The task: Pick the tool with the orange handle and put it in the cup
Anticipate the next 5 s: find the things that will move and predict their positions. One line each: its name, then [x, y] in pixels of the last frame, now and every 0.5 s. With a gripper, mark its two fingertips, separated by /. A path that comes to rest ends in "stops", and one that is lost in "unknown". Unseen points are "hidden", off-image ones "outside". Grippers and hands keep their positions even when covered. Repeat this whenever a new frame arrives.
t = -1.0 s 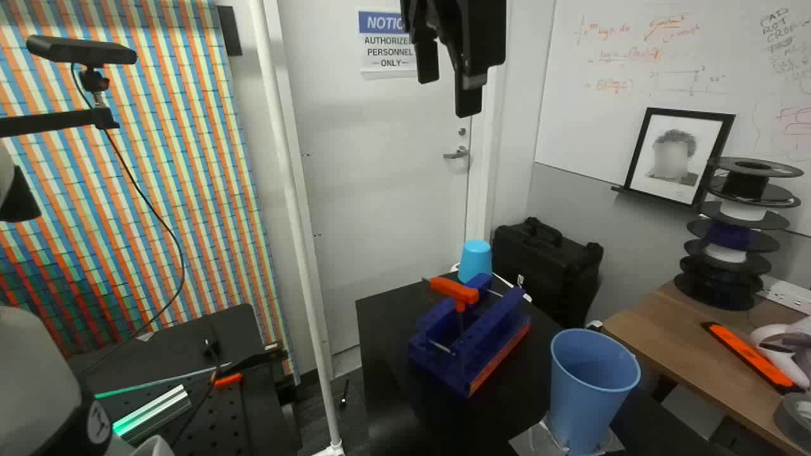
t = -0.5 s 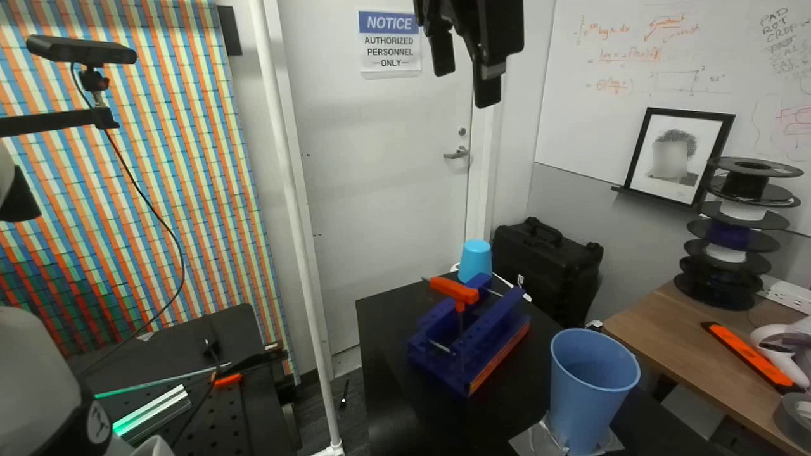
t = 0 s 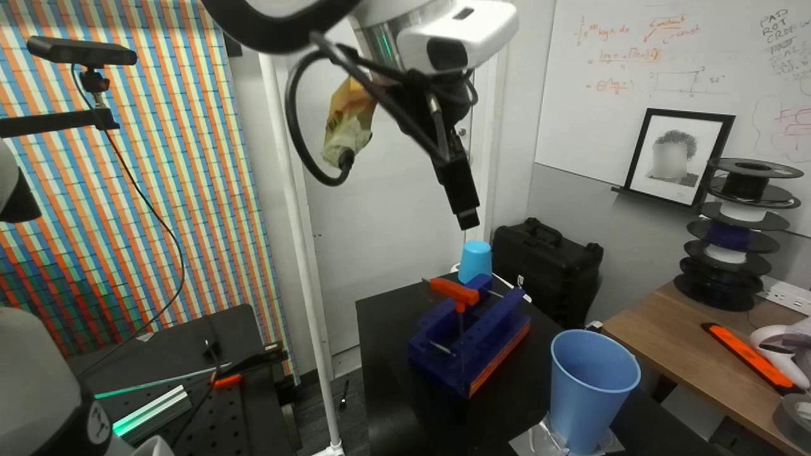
orange T-handle hex key: [455, 301] [455, 301] [455, 301] [450, 289] [446, 270] [445, 275] [444, 281] [459, 261] [479, 226] [527, 181] [592, 206]
blue and orange tool rack: [470, 337] [470, 337] [470, 337] [474, 324] [479, 311] [478, 327] [478, 342] [483, 347] stops
gripper: [471, 221]/[454, 182] [466, 302]/[462, 256] [461, 344]/[463, 304] [464, 316]/[464, 306] [457, 277]/[457, 271] [448, 269]/[448, 263] [452, 302]/[452, 296] [468, 316]/[467, 310] [488, 254]/[486, 248] [552, 192]/[549, 187] [614, 244]/[609, 237]

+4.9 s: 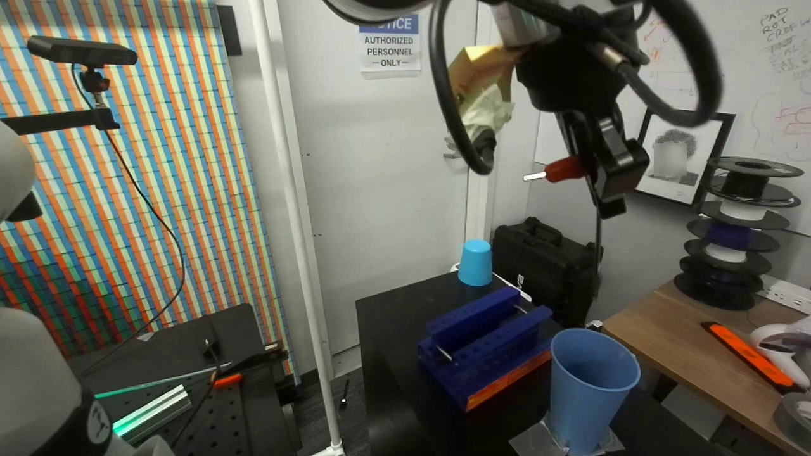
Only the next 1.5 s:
orange T-handle hex key: [589, 184] [600, 266] [594, 324] [553, 345]
gripper: [611, 215]/[606, 209] [610, 327]/[606, 320] [624, 301]/[611, 276] [497, 138]/[479, 95]

